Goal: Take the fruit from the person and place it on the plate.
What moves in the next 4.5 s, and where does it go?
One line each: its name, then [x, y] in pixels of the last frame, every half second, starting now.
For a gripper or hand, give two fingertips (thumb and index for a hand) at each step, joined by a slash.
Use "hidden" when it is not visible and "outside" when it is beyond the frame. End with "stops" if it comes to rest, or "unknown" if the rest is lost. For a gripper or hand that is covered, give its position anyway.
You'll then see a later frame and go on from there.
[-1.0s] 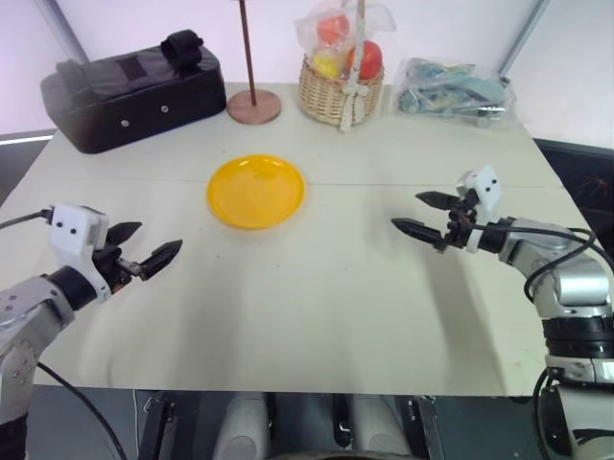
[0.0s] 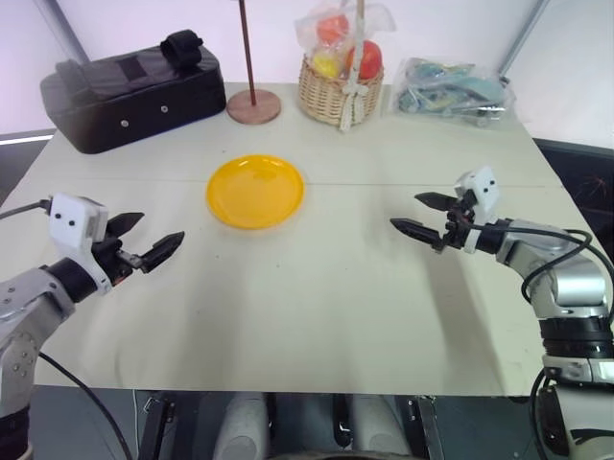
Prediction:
yellow-orange cylindrical toy fruit: hidden hidden [408, 94] [265, 137] [261, 139] [258, 138] [245, 142] [244, 151] [260, 168] [260, 180]
left gripper: [145, 214]/[185, 232] [147, 214]/[187, 233] [148, 214]/[188, 232] [146, 209]/[187, 228] [145, 195]/[187, 215] [210, 127]/[249, 151] [229, 123]/[266, 144] [230, 135]/[263, 150] [248, 159]/[276, 167] [248, 161]/[284, 173]
right gripper: [414, 196]/[390, 219] [413, 196]/[388, 219] [412, 196]/[387, 219] [407, 192]/[384, 216] [391, 167]/[375, 198] [382, 175]/[364, 205] [386, 180]/[365, 207] [388, 178]/[366, 204] [385, 182]/[363, 209] [385, 183]/[363, 209]
person's hand: outside outside [414, 80]/[386, 85] [262, 126]/[260, 121] [259, 126]/[257, 123] [256, 125]/[255, 121] [242, 128]/[246, 121] [338, 137]/[346, 155] outside [579, 200]/[576, 208]

